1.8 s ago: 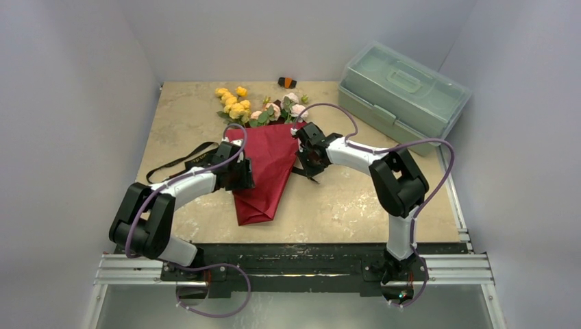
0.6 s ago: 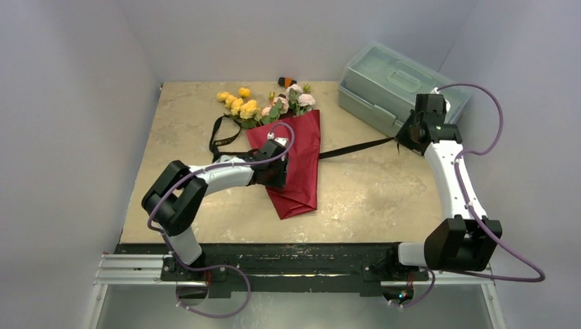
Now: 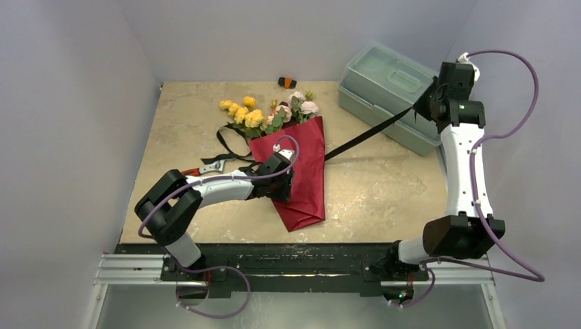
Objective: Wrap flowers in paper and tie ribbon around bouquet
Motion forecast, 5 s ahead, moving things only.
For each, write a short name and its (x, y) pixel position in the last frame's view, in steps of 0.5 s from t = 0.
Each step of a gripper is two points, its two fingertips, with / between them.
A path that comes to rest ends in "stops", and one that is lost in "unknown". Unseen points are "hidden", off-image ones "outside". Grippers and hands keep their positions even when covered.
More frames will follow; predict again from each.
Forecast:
black ribbon: (300, 149) (283, 151) (266, 153) (257, 157) (258, 159) (258, 162) stops
robot's left gripper: (280, 194)/(290, 197) (273, 201)/(282, 203) (272, 204)/(280, 207) (271, 206)/(278, 208) (271, 205)/(279, 208) (277, 188)/(289, 190) (231, 154)/(252, 150) (209, 156)/(228, 148) (201, 154)/(218, 147) (198, 161)/(212, 154) (203, 157)/(204, 157)
robot's right gripper: (419, 107)/(419, 107) (344, 91)/(344, 91) (250, 135)/(250, 135) (231, 166)/(236, 166) (257, 133)/(273, 135) (286, 172)/(293, 172) (275, 180)/(282, 180) (264, 175)/(270, 176) (263, 160)/(269, 161) (261, 145)/(267, 147) (275, 150)/(281, 151)

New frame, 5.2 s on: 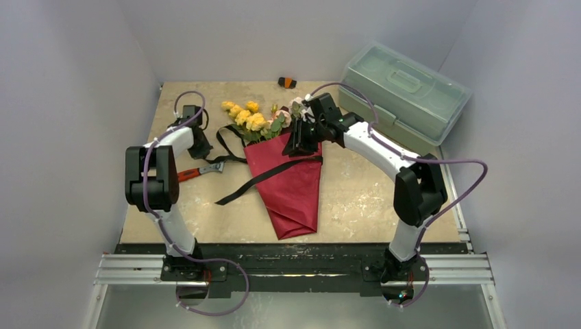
black ribbon: (258, 164) (261, 161) (267, 161) (273, 169) (275, 174) (276, 178) stops
robot's left gripper: (204, 156)/(204, 156) (211, 88)/(212, 87) (298, 103)/(298, 103) (332, 151)/(333, 152) (317, 168)/(318, 169) (308, 167)/(309, 167) (304, 166)/(304, 166) (302, 169)/(302, 169) (299, 170)/(300, 171) (287, 166)/(303, 169) (287, 163)/(305, 172)
robot's right gripper: (283, 153)/(290, 155) (299, 142)/(309, 144) (322, 152)/(345, 155) (328, 159)/(352, 161) (317, 162)/(336, 161) (307, 159)/(324, 156) (310, 160)/(322, 157) (304, 159)/(318, 154) (310, 160)/(310, 160) (303, 156)/(303, 156) (304, 157)/(304, 157)

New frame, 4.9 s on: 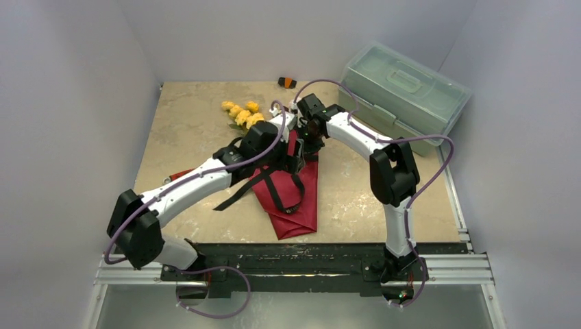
robot's left gripper: (283, 156)/(304, 164) (294, 195)/(305, 202) (300, 200)/(300, 201) (299, 182)/(300, 183) (299, 176)/(299, 177) (286, 174)/(298, 176) (283, 179)/(294, 183) (284, 187)/(290, 189) (278, 165)/(289, 169) (262, 168)/(273, 171) (259, 171)/(270, 174)
robot's right gripper: (304, 157)/(304, 157) (303, 158)/(303, 158) (303, 159)/(303, 159) (303, 159)/(303, 159) (308, 155)/(308, 155) (303, 161)/(303, 161) (305, 162)/(305, 162) (307, 167)/(307, 167) (297, 162)/(304, 161) (294, 158)/(305, 157) (290, 155)/(301, 154)

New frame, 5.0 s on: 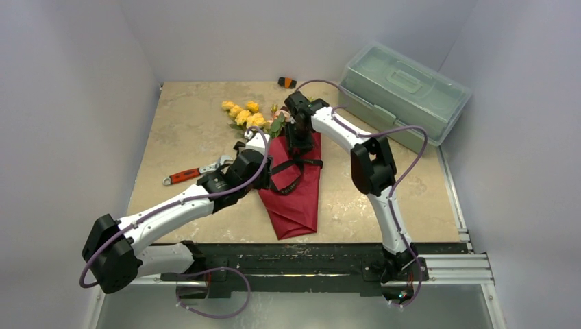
black ribbon: (271, 173) (271, 173) (273, 166) (284, 164) (294, 162) (304, 161) (304, 161) (304, 161) (306, 161) stops
robot's left gripper: (259, 172)/(270, 174) (256, 175)/(267, 177) (255, 174)/(265, 176) (253, 179)/(259, 179) (258, 173)/(263, 173) stops
robot's right gripper: (290, 156)/(300, 155) (295, 160)/(295, 160) (299, 131)/(299, 131) (316, 125)/(316, 125) (359, 114)/(359, 114) (372, 144)/(397, 154) (352, 145)/(369, 165) (330, 151)/(340, 168) (333, 157)/(333, 157) (361, 144)/(361, 144) (370, 142)/(370, 142)

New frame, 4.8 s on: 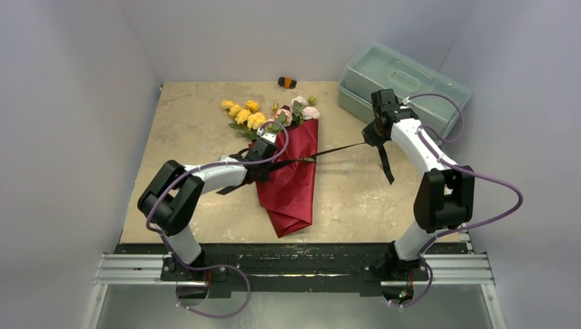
flower bouquet in red paper: (281, 158) (282, 159) (282, 160) (282, 160) (283, 161) (283, 161) (284, 160) (285, 159) (281, 163) (277, 166) (277, 170)
black ribbon: (310, 160) (310, 163) (310, 165) (310, 165) (311, 166) (312, 165) (309, 164) (304, 164) (299, 169) (294, 176) (294, 180)
robot's left gripper: (259, 173)/(262, 174) (256, 174)/(262, 176) (245, 165)/(267, 170) (236, 172)/(254, 179) (244, 176)/(256, 182) (252, 175)/(255, 177) (247, 177)/(248, 177) (222, 175)/(223, 175) (182, 175)/(182, 174) (180, 181)/(180, 180) (183, 186)/(184, 184)
robot's right gripper: (369, 141)/(369, 141) (365, 148)/(365, 148) (355, 151)/(355, 151) (355, 151)/(355, 151) (354, 151)/(354, 151) (353, 151)/(353, 151) (352, 151)/(352, 151) (399, 157)/(399, 157) (411, 164)/(411, 164) (414, 169)/(414, 169) (409, 172)/(409, 172)

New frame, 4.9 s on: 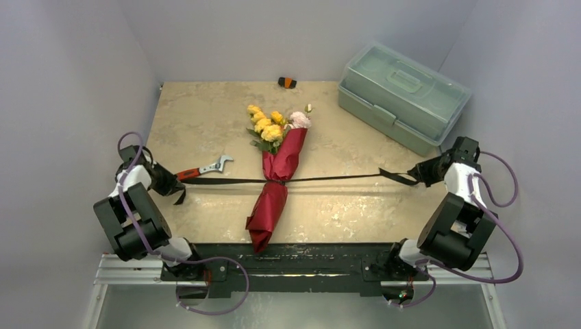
black ribbon: (294, 180) (290, 183) (290, 183) (290, 183) (290, 183) (290, 183) (290, 179) (282, 181) (279, 180) stops
robot's left gripper: (182, 187)/(183, 186) (190, 181)/(202, 171) (202, 171)/(219, 166) (210, 171)/(227, 168) (222, 172)/(239, 172) (230, 173)/(246, 174) (231, 170)/(247, 171) (232, 161)/(248, 160) (235, 160)/(250, 159) (223, 172)/(240, 169) (212, 187)/(238, 178)
robot's right gripper: (410, 172)/(410, 172) (389, 170)/(391, 172) (352, 171)/(372, 177) (335, 186)/(353, 174) (340, 193)/(351, 177) (336, 189)/(339, 184) (328, 183)/(328, 183) (291, 166)/(291, 166) (267, 148)/(267, 148) (262, 158)/(262, 158) (257, 159)/(258, 158)

